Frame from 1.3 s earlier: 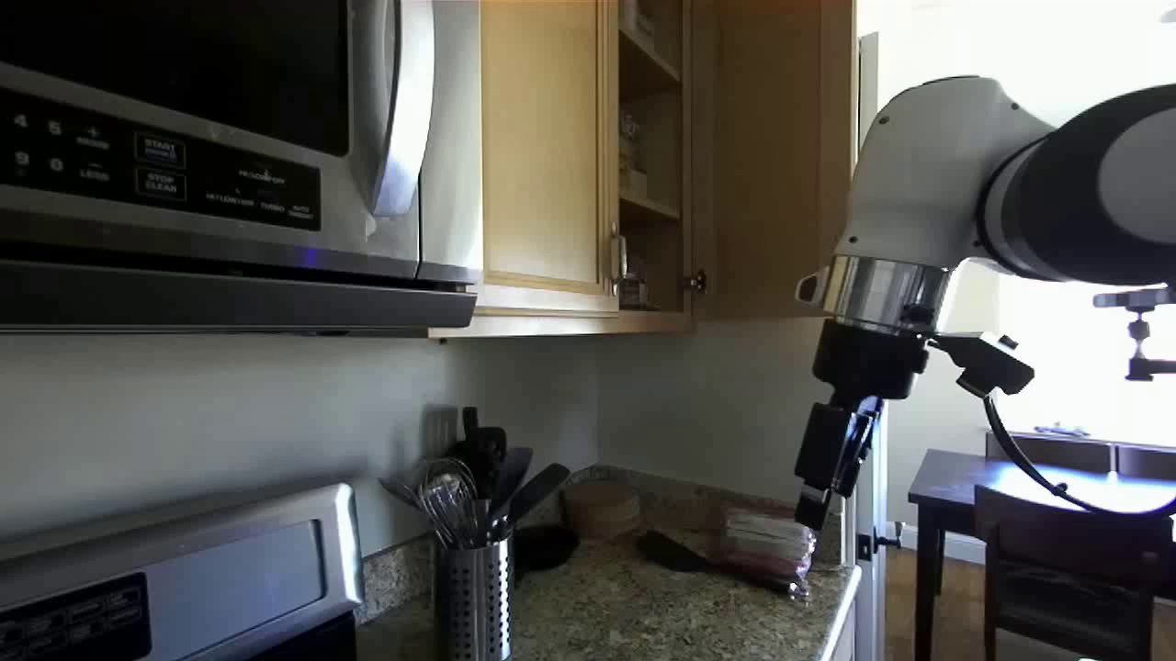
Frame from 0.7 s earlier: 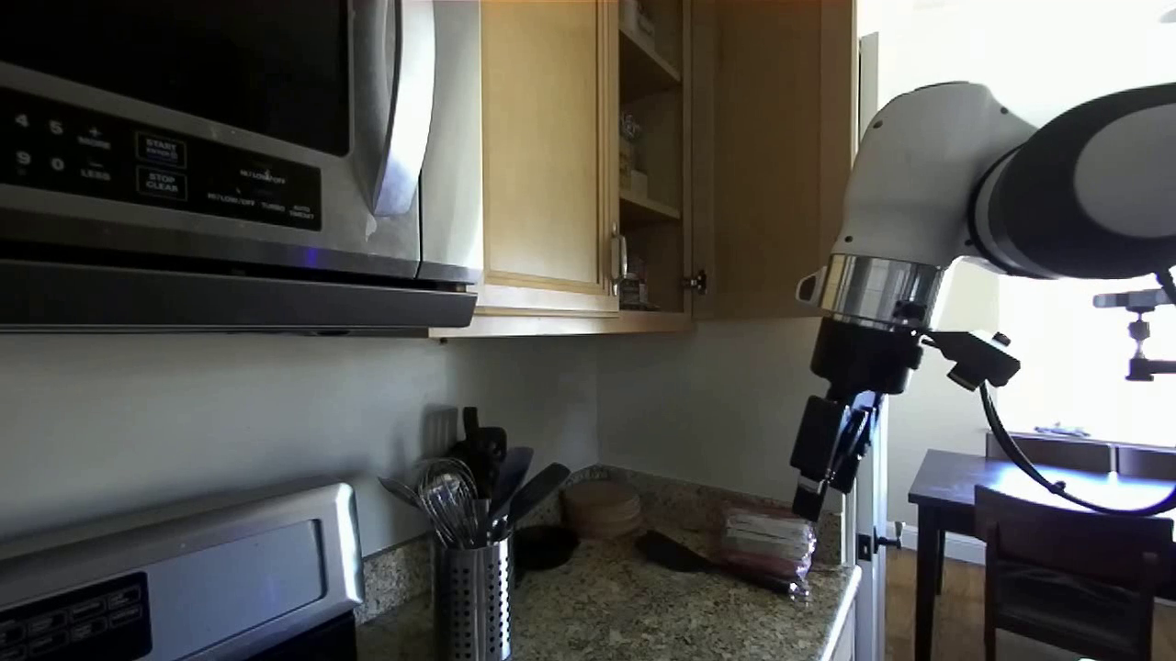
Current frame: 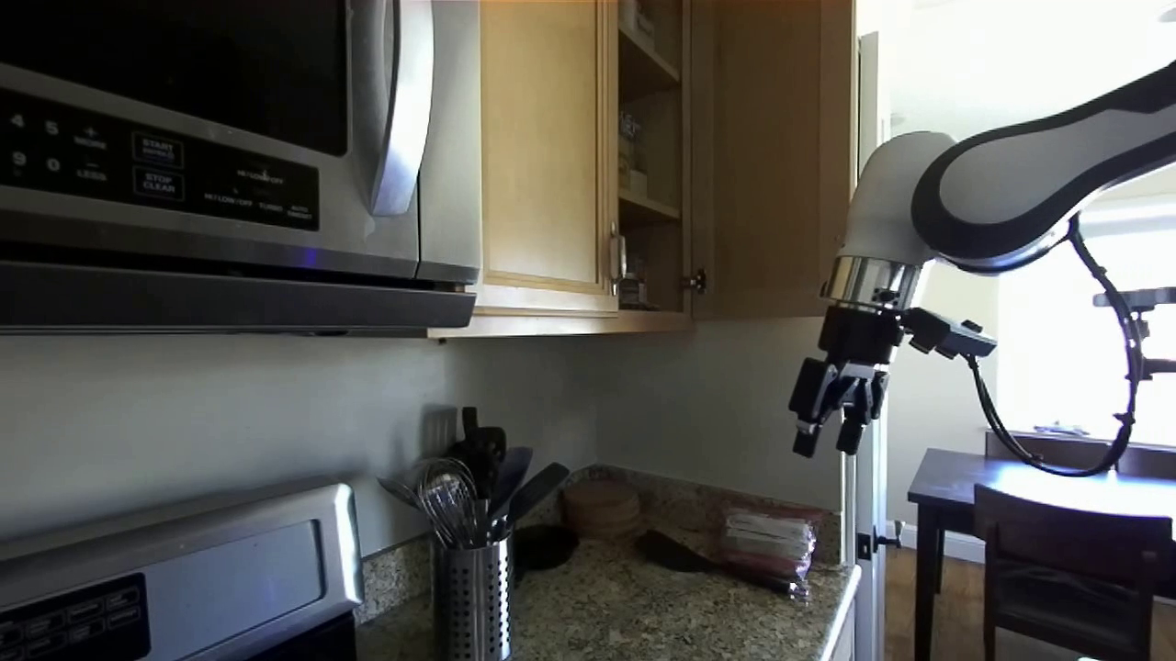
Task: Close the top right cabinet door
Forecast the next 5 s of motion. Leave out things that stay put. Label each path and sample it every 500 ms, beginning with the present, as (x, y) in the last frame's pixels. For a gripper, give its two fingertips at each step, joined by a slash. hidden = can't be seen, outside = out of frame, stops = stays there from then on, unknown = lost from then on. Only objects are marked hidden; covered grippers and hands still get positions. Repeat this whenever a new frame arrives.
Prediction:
wooden cabinet door: (774, 158) (774, 158) (774, 158) (774, 158) (774, 158) (774, 158) (774, 158) (772, 158) (769, 157) (760, 156) (727, 158)
gripper: (843, 450)/(804, 453) (873, 426)/(839, 437) (876, 423)/(841, 434) (878, 402)/(842, 413) (874, 367)/(835, 374) (889, 314)/(848, 321) (882, 294)/(843, 300) (859, 313)/(824, 318) (842, 306)/(810, 309) (816, 304)/(791, 307) (763, 302)/(745, 296)

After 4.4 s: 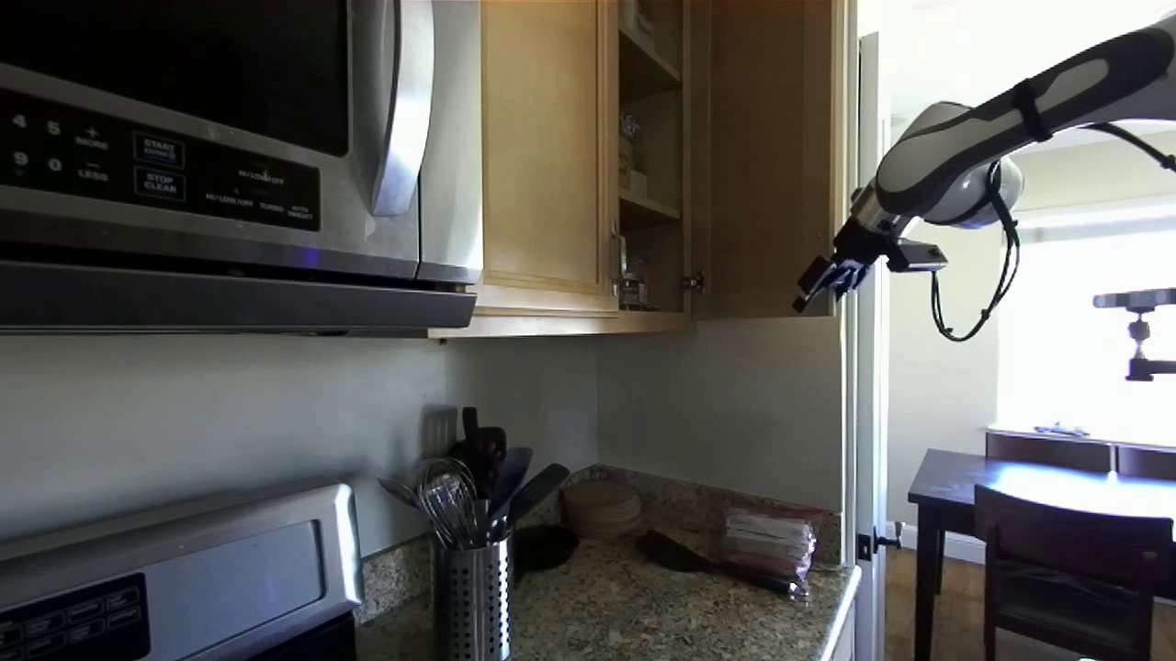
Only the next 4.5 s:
wooden cabinet door: (766, 156) (733, 157) (714, 158) (703, 159) (691, 160) (680, 159) (669, 158) (661, 158) stops
gripper: (825, 305)/(798, 309) (775, 302)/(756, 298) (739, 313)/(728, 300) (755, 326)/(741, 319) (734, 306)/(727, 302) (694, 283)/(693, 283) (665, 279)/(663, 278) (646, 283)/(644, 282) (674, 337)/(663, 334) (758, 387)/(732, 392)

